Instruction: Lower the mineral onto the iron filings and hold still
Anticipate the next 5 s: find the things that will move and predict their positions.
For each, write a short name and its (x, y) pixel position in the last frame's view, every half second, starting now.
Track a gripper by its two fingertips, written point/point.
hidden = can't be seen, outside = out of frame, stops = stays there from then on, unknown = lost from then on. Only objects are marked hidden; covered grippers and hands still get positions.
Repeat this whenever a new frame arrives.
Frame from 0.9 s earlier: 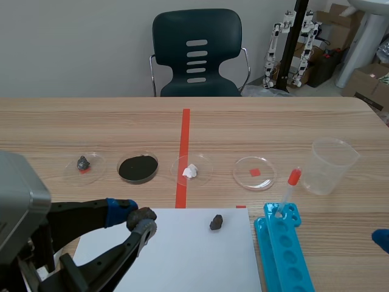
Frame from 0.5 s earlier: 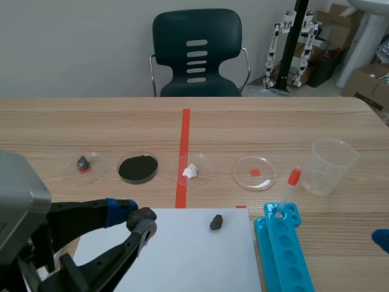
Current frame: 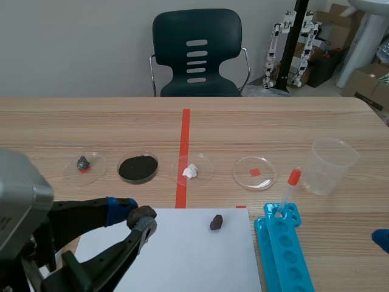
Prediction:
dark mineral rock: (142, 217) (132, 212) hidden hidden hidden hidden hidden hidden hidden hidden (132, 147)
robot's left gripper: (132, 211)/(141, 219) (123, 209)/(131, 215) (121, 182)/(128, 183) (133, 161)/(139, 161) (135, 155)/(141, 156) (133, 156)/(139, 156) (134, 161)/(140, 161) (134, 161)/(140, 161) (136, 162)/(141, 162) (127, 132)/(133, 133) (125, 144)/(133, 148)

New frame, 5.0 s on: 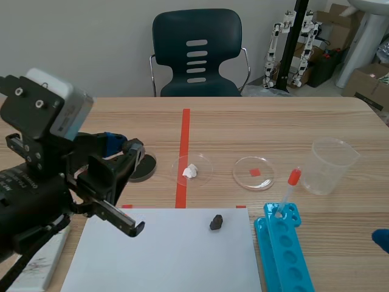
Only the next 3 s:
dark mineral rock: (132, 147) (134, 181) (136, 214) stops
robot's left gripper: (125, 144)/(133, 148) (128, 203)/(136, 211) (127, 207)/(136, 215) stops

